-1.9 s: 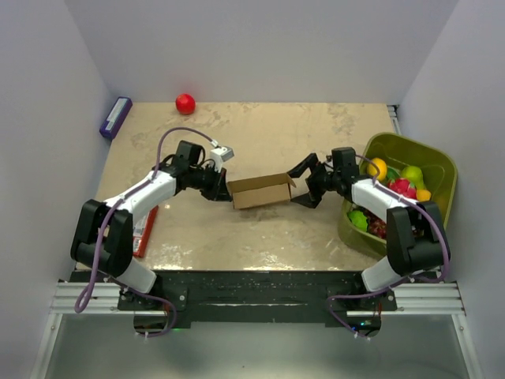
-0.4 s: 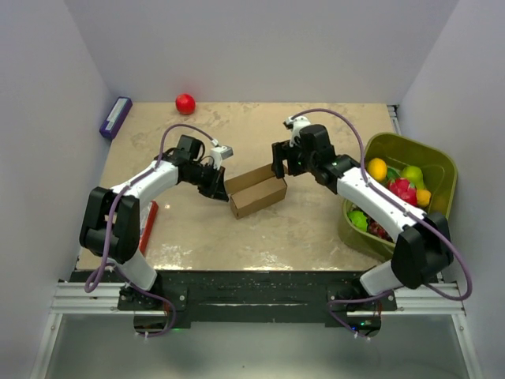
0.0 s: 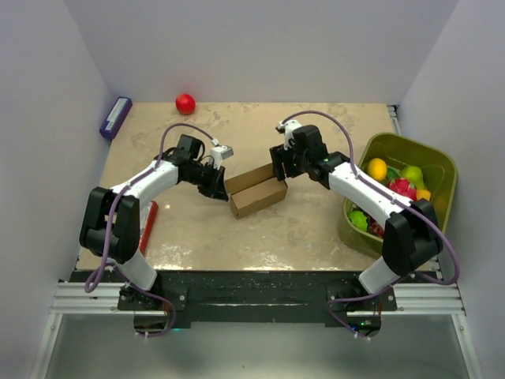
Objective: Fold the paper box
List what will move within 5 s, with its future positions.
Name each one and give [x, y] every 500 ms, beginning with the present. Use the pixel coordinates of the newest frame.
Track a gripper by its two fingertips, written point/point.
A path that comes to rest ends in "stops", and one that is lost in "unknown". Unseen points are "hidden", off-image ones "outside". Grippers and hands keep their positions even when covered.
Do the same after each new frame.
brown cardboard box: [256, 191] [256, 190] [258, 192] [259, 192] [261, 192] [263, 192] [264, 192] [266, 193] stops
robot's left gripper: [228, 198]/[228, 198] [228, 198]/[228, 198] [229, 198]/[229, 198] [229, 197]/[230, 198] [226, 183]/[238, 190] [229, 196]/[245, 205] [234, 199]/[243, 203] [238, 197]/[244, 200] stops
robot's right gripper: [275, 171]/[291, 164] [279, 168]/[286, 165] [279, 168]/[286, 164] [283, 168]/[284, 168] [284, 169]/[284, 169] [285, 170]/[285, 170] [288, 173]/[288, 173] [292, 176]/[292, 176] [294, 180]/[294, 180] [293, 180]/[293, 180] [293, 187]/[293, 187]

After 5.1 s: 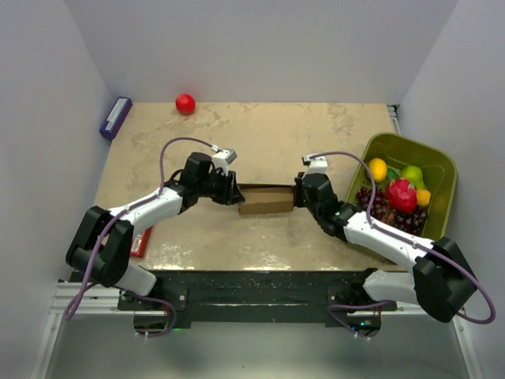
robot's left gripper: [239, 197]/[244, 199] [232, 193]/[248, 200] [228, 194]/[243, 202] [234, 195]/[241, 198] [237, 192]/[239, 193] stops
robot's right gripper: [293, 190]/[293, 190] [294, 193]/[294, 193] [294, 194]/[294, 194] [294, 194]/[294, 194] [292, 196]/[294, 196] [287, 197]/[293, 197] [291, 196]/[293, 196] [293, 195]/[295, 195] [287, 197]/[301, 198] [283, 198]/[300, 198] [284, 199]/[297, 200]

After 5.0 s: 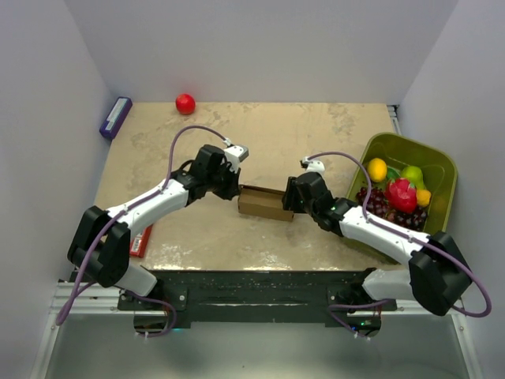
robot's left gripper: [239, 192]/[239, 192] [238, 188]/[239, 189] [240, 190]/[241, 190] [243, 193]/[243, 193] [242, 197]/[243, 197] [245, 199]/[245, 199] [246, 199]/[246, 199] [246, 199]/[246, 199] [247, 199]/[247, 199] [245, 198]/[247, 199] [241, 196]/[253, 203]
robot's right gripper: [284, 200]/[296, 200] [286, 198]/[297, 198] [287, 197]/[297, 197] [289, 196]/[298, 197] [289, 197]/[298, 197] [288, 205]/[309, 204] [297, 207]/[310, 206] [303, 207]/[305, 207] [305, 204]/[305, 204] stops

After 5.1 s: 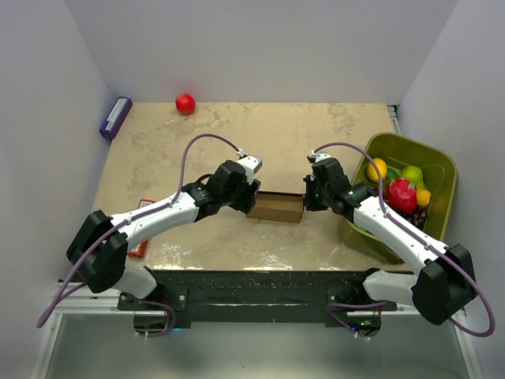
robot's left gripper: [241, 195]/[254, 202] [245, 195]/[252, 199] [249, 195]/[251, 196] [249, 194]/[250, 195] [250, 193]/[252, 194] [252, 192]/[253, 193] [253, 192]/[254, 193] [254, 192]/[256, 193] [249, 193]/[258, 198] [246, 195]/[266, 210] [246, 177]/[263, 184]

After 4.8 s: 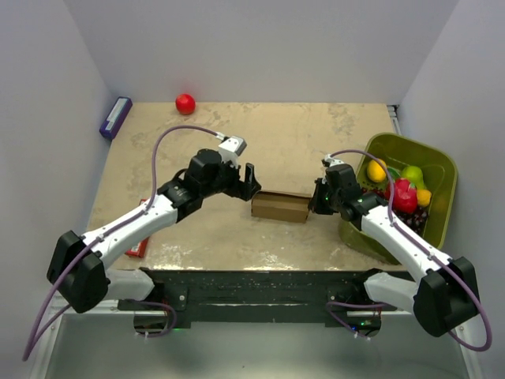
brown cardboard box: [281, 206] [281, 207] [280, 207] [280, 207] [282, 208] [282, 209] [281, 209] [281, 210] [282, 210] [282, 207] [269, 184]
robot's left gripper: [241, 178]/[261, 187] [248, 181]/[263, 187] [249, 188]/[260, 192] [251, 189]/[260, 193] [244, 189]/[260, 195] [245, 195]/[255, 198] [248, 200]/[253, 202] [246, 199]/[253, 202] [246, 198]/[259, 203] [255, 200]/[261, 202] [243, 179]/[250, 182]
robot's right gripper: [310, 206]/[310, 206] [310, 206]/[310, 206] [308, 207]/[313, 207] [295, 210]/[316, 209] [302, 194]/[317, 196] [309, 200]/[314, 201] [310, 204]/[314, 205] [308, 204]/[315, 205] [302, 202]/[313, 204] [301, 201]/[309, 203] [286, 175]/[293, 176]

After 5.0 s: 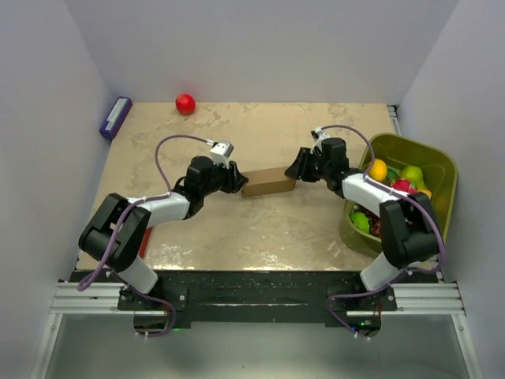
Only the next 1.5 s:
brown cardboard box: [268, 182] [263, 185] [262, 196] [262, 208]
robot's left gripper: [242, 178]/[249, 180] [236, 181]/[247, 187] [228, 185]/[247, 199] [181, 151]/[204, 156]
robot's right gripper: [285, 173]/[292, 174] [278, 181]/[290, 180] [271, 180]/[291, 174] [297, 147]/[320, 146]

